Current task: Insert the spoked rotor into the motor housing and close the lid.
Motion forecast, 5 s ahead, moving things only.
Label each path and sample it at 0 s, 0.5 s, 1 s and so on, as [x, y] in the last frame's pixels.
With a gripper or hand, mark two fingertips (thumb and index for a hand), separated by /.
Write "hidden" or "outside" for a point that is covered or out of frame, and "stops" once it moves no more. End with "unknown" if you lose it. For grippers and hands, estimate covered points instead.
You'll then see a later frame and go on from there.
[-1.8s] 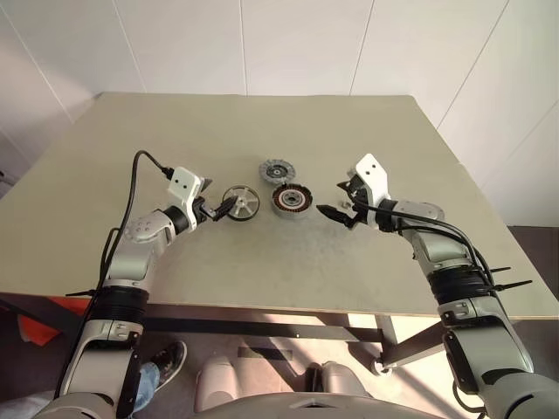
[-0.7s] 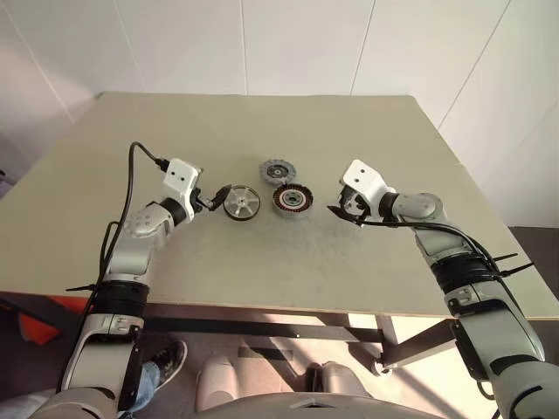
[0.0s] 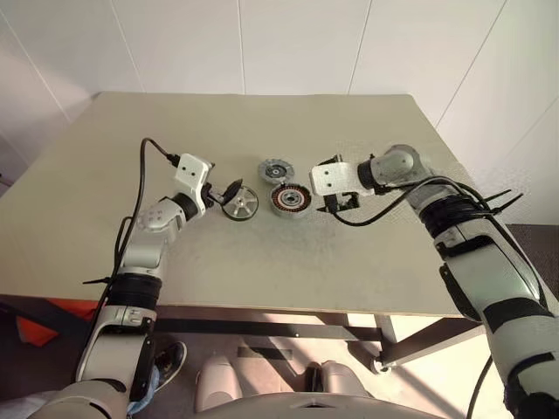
left gripper: [215, 164]/[243, 179] [210, 175]/[238, 189] [217, 188]/[247, 200] [224, 201]/[256, 212] [228, 211]/[262, 220] [228, 216]/[262, 224] [231, 220]/[266, 228] [234, 223]/[268, 231] [231, 222]/[265, 231] [229, 222]/[263, 230] [227, 218]/[262, 227]
right gripper: [315, 209]/[320, 168] [298, 223]/[294, 183] [296, 222]/[293, 183] [294, 220]/[292, 182] [292, 219]/[291, 182] [291, 220]/[290, 184] [290, 218]/[290, 184] [289, 217]/[290, 184] [288, 217]/[289, 185] [287, 216]/[288, 184] [291, 223]/[290, 192]

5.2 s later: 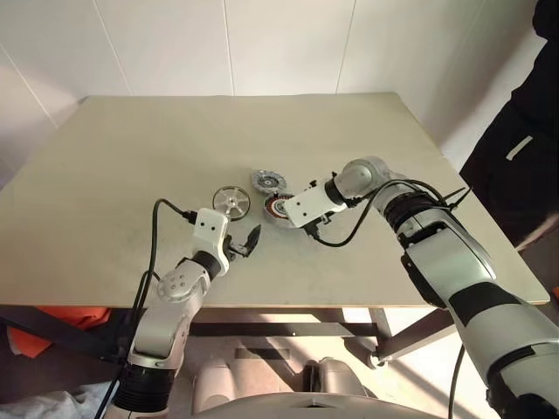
motor housing with copper coils: [284, 210] [287, 229] [289, 237] [295, 237] stops
round grey motor lid: [268, 182] [270, 198] [272, 202] [276, 202] [277, 202] [277, 202] [279, 201] [278, 202] [281, 203] stops
left gripper: [227, 216]/[261, 224] [228, 215]/[261, 224] [230, 208]/[260, 220] [226, 189]/[255, 204] [230, 180]/[257, 196] [231, 181]/[259, 196] [227, 179]/[254, 195] [224, 178]/[251, 194] [228, 182]/[253, 198] stops
right gripper: [293, 228]/[291, 196] [300, 248]/[296, 215] [307, 269]/[301, 221] [306, 158]/[321, 132] [330, 203]/[349, 186] [335, 209]/[353, 190] [338, 206]/[342, 201] [318, 206]/[322, 200] [305, 226]/[308, 220] [296, 230]/[300, 222] [294, 236]/[297, 228]

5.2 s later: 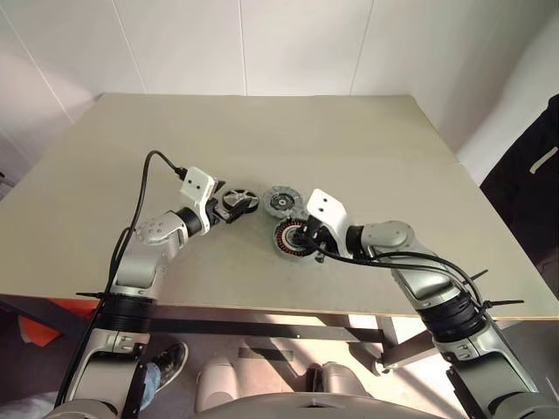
spoked rotor: [240, 201] [240, 201] [240, 201] [240, 201] [240, 201] [240, 201] [241, 201] [243, 200] [246, 199] [243, 194] [233, 187]
left gripper: [225, 182]/[251, 199] [224, 182]/[250, 199] [224, 182]/[250, 200] [223, 183]/[249, 201] [222, 183]/[247, 202] [224, 187]/[249, 205] [224, 198]/[249, 206] [232, 203]/[251, 204] [243, 199]/[249, 199] [232, 194]/[236, 195] [221, 188]/[226, 190]
right gripper: [293, 238]/[296, 230] [290, 229]/[296, 213] [295, 229]/[298, 223] [294, 233]/[296, 230] [291, 236]/[294, 233] [293, 234]/[296, 231] [291, 218]/[294, 214] [292, 209]/[295, 206] [299, 217]/[301, 213] [299, 223]/[302, 219] [294, 230]/[297, 226]
human hand: outside outside outside outside outside outside outside outside outside [540, 143]/[524, 154] [514, 157]/[504, 160]

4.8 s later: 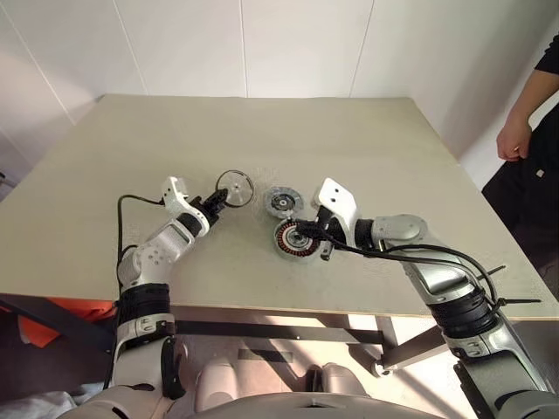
spoked rotor: [235, 189] [231, 186] [251, 188] [276, 191] [307, 220] [309, 228] [307, 232] [309, 240] [311, 247] stops
left gripper: [224, 189]/[228, 191] [218, 187]/[223, 189] [238, 188]/[242, 190] [262, 189]/[267, 192] [295, 217]/[299, 221] [297, 223]/[300, 227] [288, 222]/[292, 224] [280, 219]/[284, 222] [272, 216]/[277, 219] [270, 216]/[275, 220] [273, 222]/[279, 224]
right gripper: [294, 227]/[297, 223] [293, 236]/[296, 232] [297, 225]/[299, 222] [298, 213]/[301, 209] [318, 176]/[321, 173] [325, 171]/[328, 168] [326, 175]/[329, 172] [325, 183]/[328, 180] [324, 191]/[328, 188] [326, 206]/[329, 203] [326, 215]/[329, 206]
human hand: [524, 157]/[514, 160] [499, 158]/[491, 160] [500, 161]/[490, 164] [495, 161]/[484, 165] [481, 153]/[472, 156] [489, 156]/[479, 160] stops

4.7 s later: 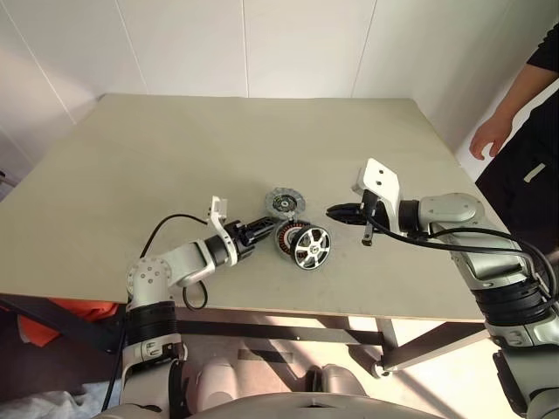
spoked rotor: [311, 247] [311, 247] [311, 247] [310, 246] [310, 246] [310, 246] [307, 237] [304, 225] [301, 220] [300, 227] [297, 233]
left gripper: [273, 217]/[279, 221] [273, 226]/[279, 226] [278, 236]/[284, 233] [286, 243]/[292, 238] [290, 243]/[296, 237] [296, 244]/[302, 238] [296, 234]/[302, 230] [296, 223]/[300, 219] [293, 217]/[297, 215] [292, 225]/[296, 223] [288, 231]/[292, 229]
right gripper: [326, 214]/[328, 209] [326, 216]/[329, 204] [328, 212]/[336, 190] [332, 205]/[346, 175] [331, 205]/[345, 175] [331, 208]/[345, 178] stops

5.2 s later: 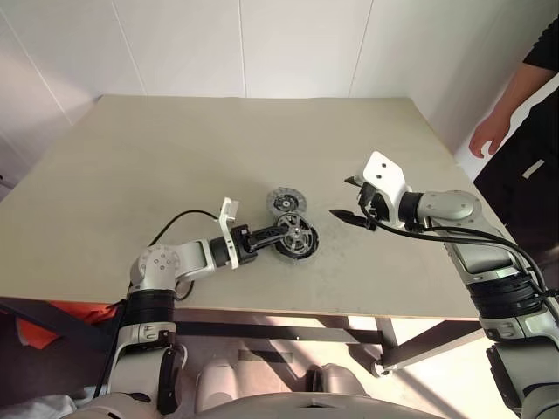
round grey motor lid: [286, 203] [285, 203] [283, 203] [282, 203] [282, 203] [282, 203] [285, 203] [283, 203] [284, 202] [286, 202] [298, 194]
left gripper: [286, 232]/[289, 230] [282, 231]/[286, 229] [278, 229]/[283, 228] [267, 225]/[273, 225] [245, 216]/[252, 212] [234, 213]/[241, 209] [233, 215]/[240, 213] [233, 210]/[248, 213] [232, 218]/[251, 223] stops
right gripper: [328, 210]/[343, 181] [328, 211]/[343, 181] [328, 212]/[342, 182] [328, 213]/[341, 182] [295, 223]/[309, 196] [294, 216]/[298, 211] [299, 226]/[302, 222] [317, 244]/[311, 225] [320, 255]/[309, 234] [310, 254]/[307, 233] [304, 247]/[302, 227]

